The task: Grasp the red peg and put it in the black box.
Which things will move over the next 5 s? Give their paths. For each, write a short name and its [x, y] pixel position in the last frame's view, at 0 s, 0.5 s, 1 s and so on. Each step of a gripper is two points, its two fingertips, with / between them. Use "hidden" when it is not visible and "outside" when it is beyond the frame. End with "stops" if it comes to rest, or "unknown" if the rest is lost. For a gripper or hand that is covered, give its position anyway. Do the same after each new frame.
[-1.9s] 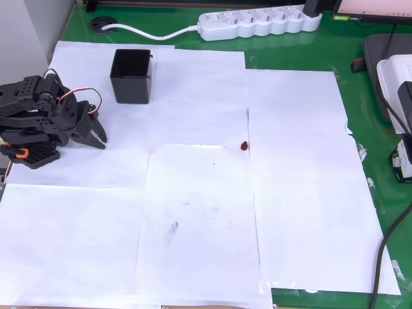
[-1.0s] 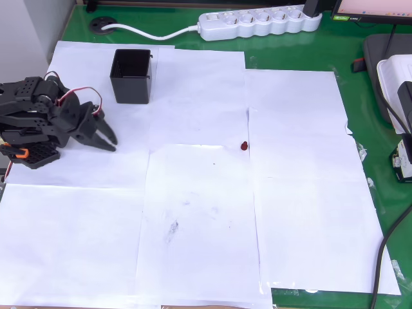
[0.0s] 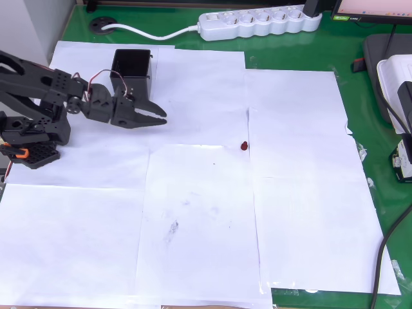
black robot gripper: [166, 122]/[166, 116] [182, 133]/[181, 127] [211, 146]/[210, 140] [222, 149]/[219, 130] [232, 151]/[227, 124] [239, 153]/[233, 123] [244, 153]/[238, 123] [247, 153]/[240, 123] [247, 153]/[242, 129] [247, 153]/[246, 140] [249, 146]/[248, 138]

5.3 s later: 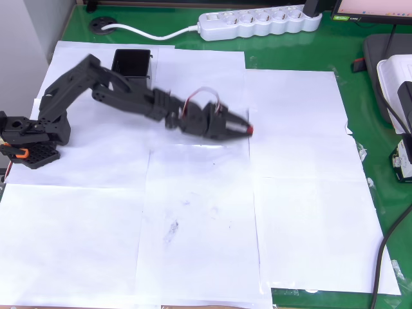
red peg: [250, 129] [229, 47] [177, 33] [145, 36] [142, 62] [135, 77] hidden hidden hidden hidden hidden
black robot gripper: [252, 135]/[251, 127] [230, 53]/[229, 45] [178, 39]/[177, 31] [145, 43]/[145, 35] [139, 65]/[141, 59] [132, 73]/[133, 65] [131, 73]/[133, 58] [140, 59]/[142, 30] [138, 99]/[139, 75] [116, 140]/[117, 130] [104, 151]/[105, 144]

